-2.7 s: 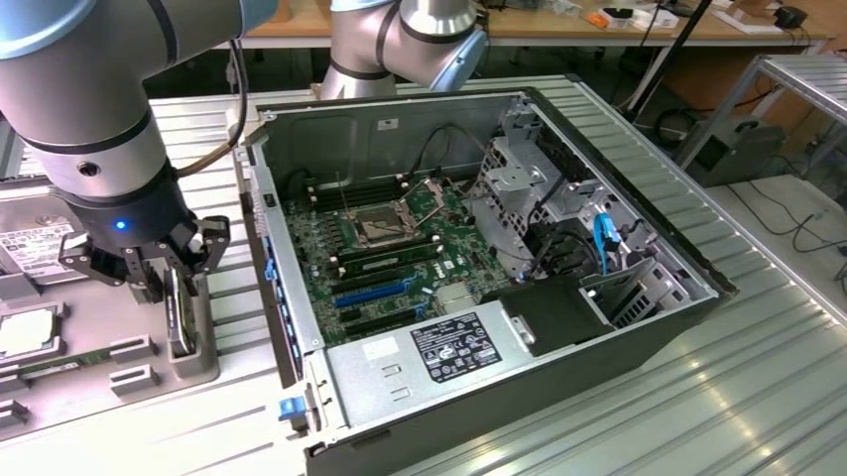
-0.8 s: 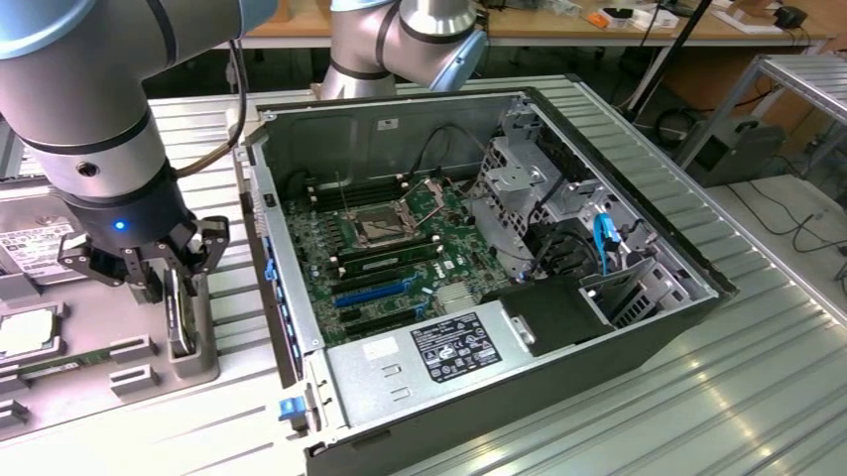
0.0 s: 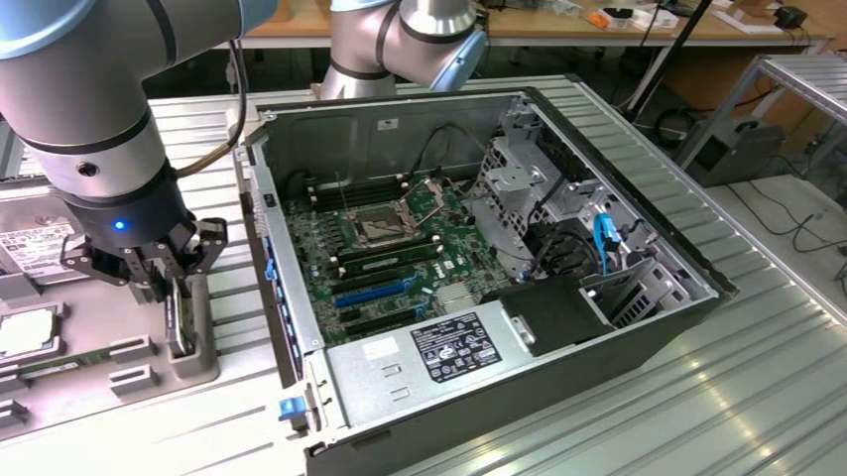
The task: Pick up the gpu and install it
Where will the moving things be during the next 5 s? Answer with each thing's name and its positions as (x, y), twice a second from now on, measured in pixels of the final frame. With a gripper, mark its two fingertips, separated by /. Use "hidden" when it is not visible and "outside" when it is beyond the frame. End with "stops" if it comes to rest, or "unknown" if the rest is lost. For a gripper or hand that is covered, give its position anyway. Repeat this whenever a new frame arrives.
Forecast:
graphics card: (179, 299) (178, 299) (177, 299) (177, 299) (177, 299) (177, 298) (175, 294) (172, 289) (170, 285) stops
gripper: (186, 290)/(164, 294) (184, 290)/(166, 293) (184, 290)/(166, 293) (184, 290)/(166, 293) (184, 290)/(166, 293) (184, 289)/(165, 292) (181, 284)/(163, 287) (179, 278)/(160, 281) (178, 275)/(159, 278) stops

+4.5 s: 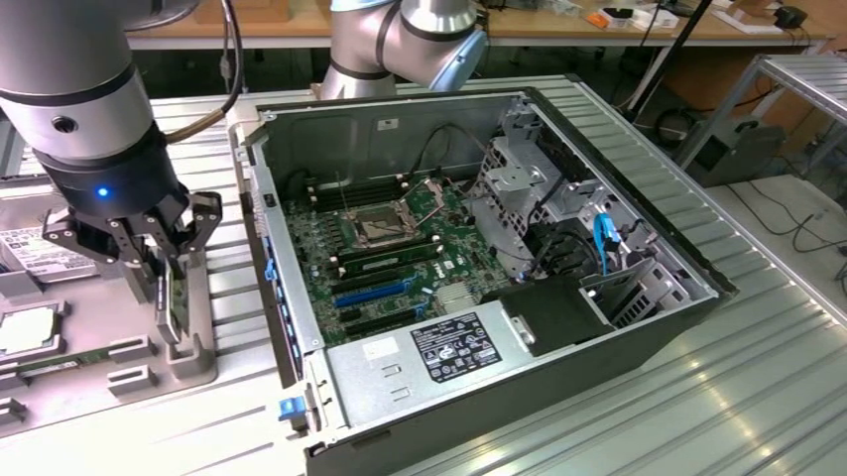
graphics card: (169, 283) (169, 281) (168, 280) (168, 279) (166, 276) (165, 272) (164, 268) (162, 264) (161, 260) (159, 255) (157, 251)
gripper: (177, 271)/(157, 274) (176, 269)/(156, 272) (175, 269)/(156, 272) (175, 268)/(156, 270) (174, 264)/(154, 267) (172, 261)/(153, 264) (171, 257)/(151, 260) (169, 253)/(149, 255) (167, 249)/(147, 251) (165, 243)/(144, 245) (163, 238)/(142, 240)

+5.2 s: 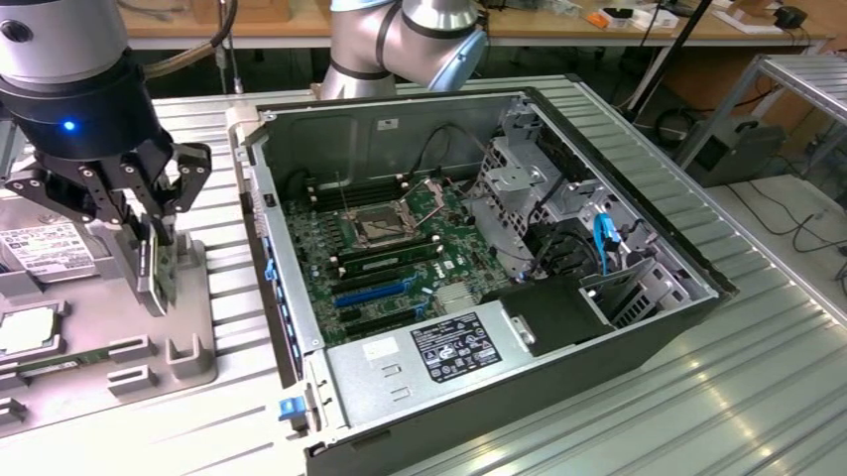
graphics card: (156, 250) (153, 243) (151, 238) (150, 233) (147, 227) (144, 221) (141, 216) (139, 210) (136, 205) (134, 200) (131, 195)
gripper: (162, 236)/(141, 239) (160, 229)/(138, 232) (157, 223)/(135, 226) (156, 219)/(133, 221) (154, 214)/(131, 217) (152, 209)/(129, 212) (149, 204)/(126, 206) (147, 199)/(123, 201) (144, 192)/(120, 195) (141, 187)/(117, 189) (138, 181)/(114, 183)

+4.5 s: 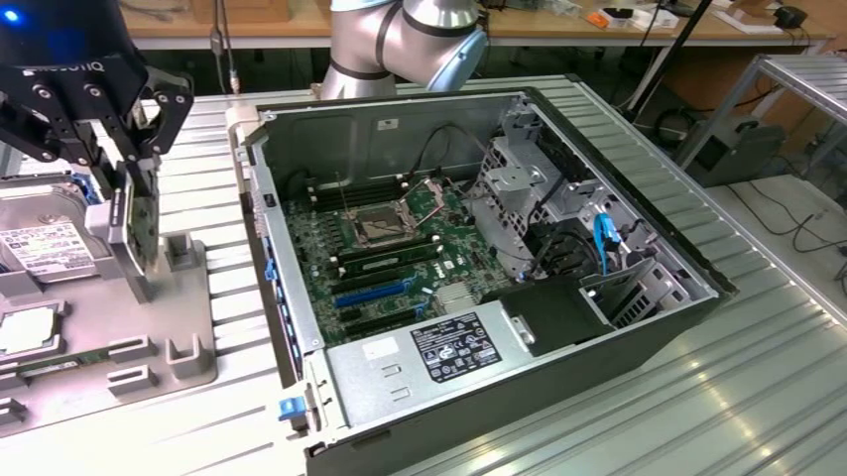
graphics card: (134, 200) (131, 195) (129, 189) (126, 184) (124, 179) (124, 177) (126, 176) (127, 176) (129, 175) (134, 174) (140, 173)
gripper: (141, 187)/(117, 189) (138, 181)/(114, 183) (135, 173)/(110, 175) (130, 162)/(104, 164) (126, 154)/(100, 156) (126, 152)/(99, 154) (129, 152)/(103, 154) (129, 152)/(103, 154) (130, 152)/(104, 154) (137, 151)/(111, 153) (145, 150)/(120, 152)

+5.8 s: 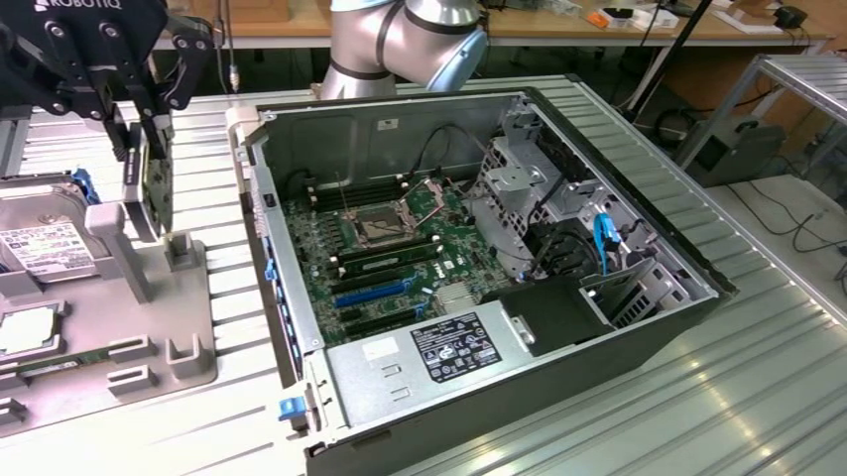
graphics card: (152, 172) (160, 171) (167, 171) (174, 170) (180, 169) (196, 167) (206, 166) (212, 165) (220, 164) (228, 162) (237, 161)
gripper: (156, 149)/(130, 151) (164, 148)/(139, 150) (171, 148)/(146, 150) (178, 147)/(154, 149) (187, 146)/(162, 148) (208, 144)/(184, 146) (213, 144)/(189, 145) (217, 143)/(193, 145) (224, 142)/(201, 144) (230, 142)/(208, 143) (237, 141)/(215, 143)

